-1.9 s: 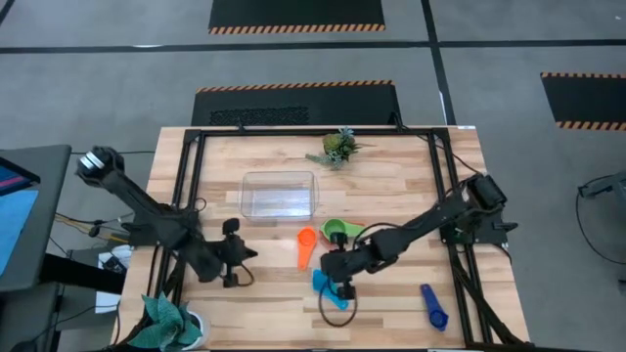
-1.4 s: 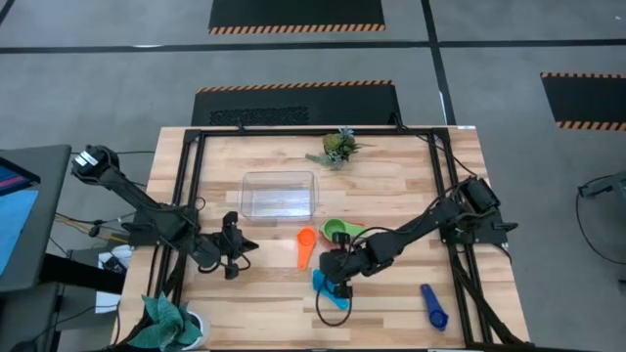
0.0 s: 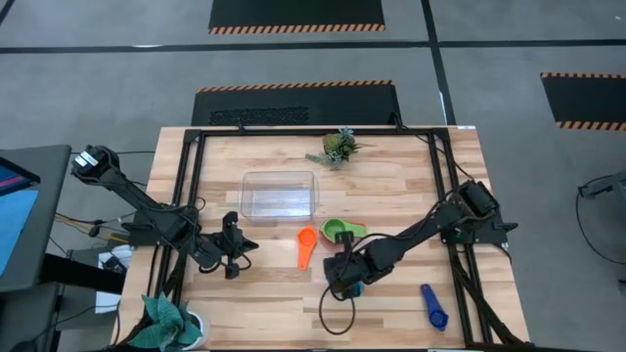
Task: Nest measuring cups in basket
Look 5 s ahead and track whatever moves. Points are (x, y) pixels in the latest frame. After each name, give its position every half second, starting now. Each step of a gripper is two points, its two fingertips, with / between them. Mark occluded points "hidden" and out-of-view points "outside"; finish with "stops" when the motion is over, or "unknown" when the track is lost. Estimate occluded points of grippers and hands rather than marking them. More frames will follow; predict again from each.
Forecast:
light blue measuring cup: (344, 283) (343, 238) hidden hidden hidden (342, 230) stops
orange measuring cup: (306, 245) (306, 245) (306, 245) (306, 245) (306, 245) (306, 245) (306, 245) (306, 245) (306, 245) (306, 247) (307, 259)
robot's left gripper: (259, 246)/(259, 246) (259, 246)/(259, 246) (258, 245)/(258, 245) (257, 245)/(257, 245) (257, 245)/(257, 245) (257, 245)/(257, 245) (257, 245)/(257, 245) (268, 246)/(268, 246) (303, 244)/(303, 244) (301, 236)/(301, 236) (303, 254)/(303, 254)
robot's right gripper: (334, 264)/(334, 264) (336, 231)/(336, 231) (331, 218)/(331, 218) (332, 220)/(330, 218) (332, 222)/(331, 219) (333, 225)/(330, 220) (336, 218)/(332, 209) (390, 233)/(393, 225) (401, 245)/(405, 239) (411, 245)/(416, 240) (410, 247)/(415, 242)

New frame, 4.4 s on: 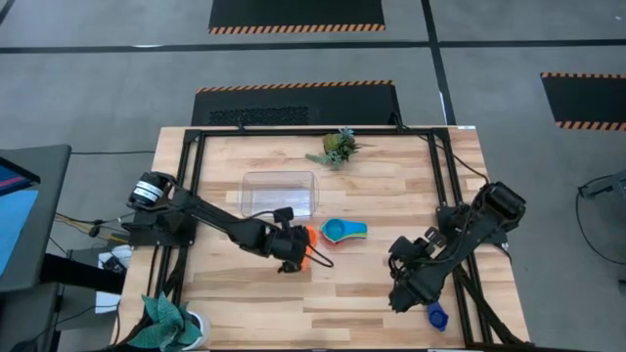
orange measuring cup: (306, 245) (306, 256) (312, 268) stops
robot's left gripper: (302, 237)/(302, 237) (300, 248)/(300, 248) (302, 244)/(302, 244) (270, 196)/(270, 196) (257, 194)/(257, 194) (257, 195)/(257, 195) (259, 198)/(259, 198) (291, 236)/(291, 236) (302, 266)/(302, 266) (305, 259)/(305, 259) (309, 259)/(309, 259)
robot's right gripper: (412, 244)/(416, 239) (410, 247)/(415, 242) (410, 250)/(414, 244) (404, 253)/(409, 247) (402, 255)/(406, 249) (402, 252)/(406, 247) (402, 253)/(406, 247) (401, 253)/(405, 247) (401, 256)/(405, 250) stops

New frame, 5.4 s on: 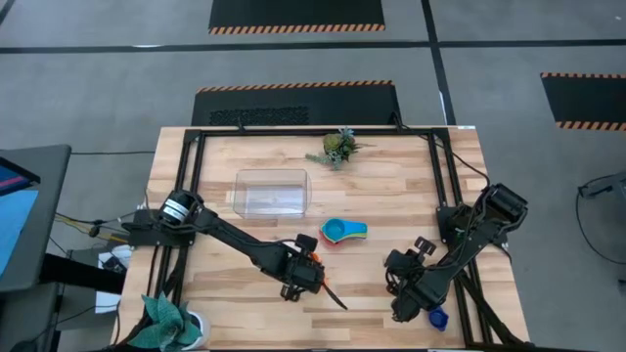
robot's left gripper: (309, 267)/(309, 267) (315, 275)/(315, 275) (316, 281)/(316, 281) (315, 273)/(315, 273) (264, 258)/(264, 258) stops
robot's right gripper: (400, 259)/(404, 253) (400, 259)/(404, 253) (400, 259)/(404, 253) (400, 260)/(403, 253) (394, 255)/(397, 249) (381, 245)/(385, 239) (342, 267)/(342, 259) (319, 284)/(313, 272) (312, 283)/(304, 268) (312, 283)/(305, 270) (314, 275)/(309, 262)

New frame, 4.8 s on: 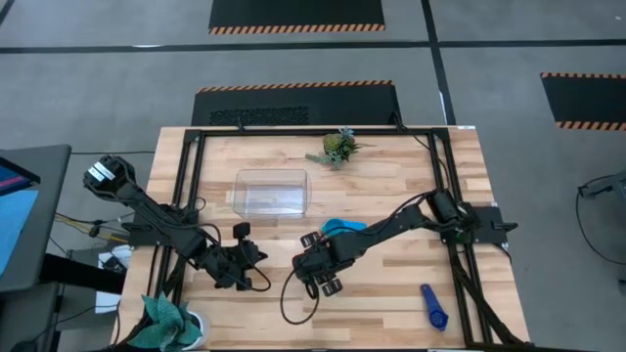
orange measuring cup: hidden (317, 263) (318, 261) (320, 259) (327, 253) (348, 234) (357, 222) (351, 220) (348, 222) (345, 225) (344, 226)
robot's right gripper: (314, 276)/(309, 263) (314, 278)/(310, 267) (311, 279)/(307, 269) (312, 278)/(310, 272) (315, 285)/(315, 284) (339, 235)/(339, 234) (363, 212)/(364, 210) (336, 229)/(336, 227) (332, 233)/(332, 230) (332, 235)/(333, 231) (331, 238)/(333, 230)

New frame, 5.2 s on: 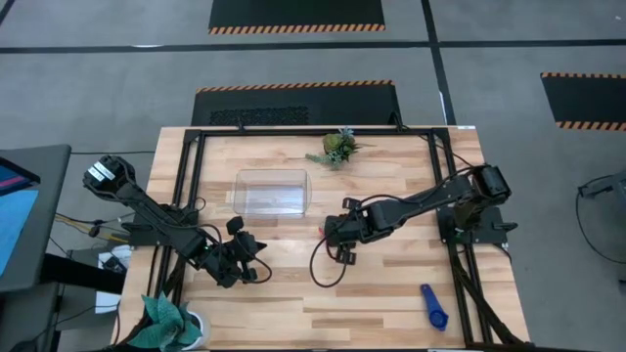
dark blue measuring cup: (434, 308) (434, 308) (434, 308) (434, 308) (433, 307) (429, 304) (396, 287) hidden hidden hidden hidden
robot's right gripper: (334, 238)/(335, 230) (409, 268)/(410, 259) (427, 294)/(430, 286) (432, 320)/(433, 318) (443, 323)/(444, 322) (430, 321)/(430, 321) (379, 295)/(379, 294) (356, 279)/(356, 279) (353, 297)/(352, 295) (353, 288)/(349, 278) (356, 283)/(350, 270)

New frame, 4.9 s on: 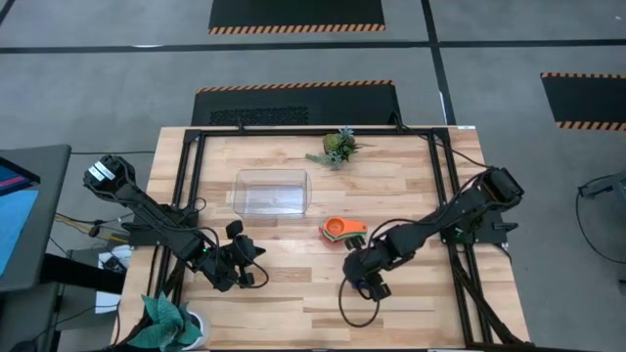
dark blue measuring cup: hidden hidden hidden (359, 283) hidden (353, 229) (348, 222) (345, 224) stops
robot's right gripper: (357, 285)/(351, 272) (357, 282)/(352, 270) (355, 282)/(351, 271) (343, 282)/(343, 281) (338, 247)/(338, 247) (340, 224)/(340, 224) (335, 221)/(334, 220) (332, 223)/(331, 220) stops

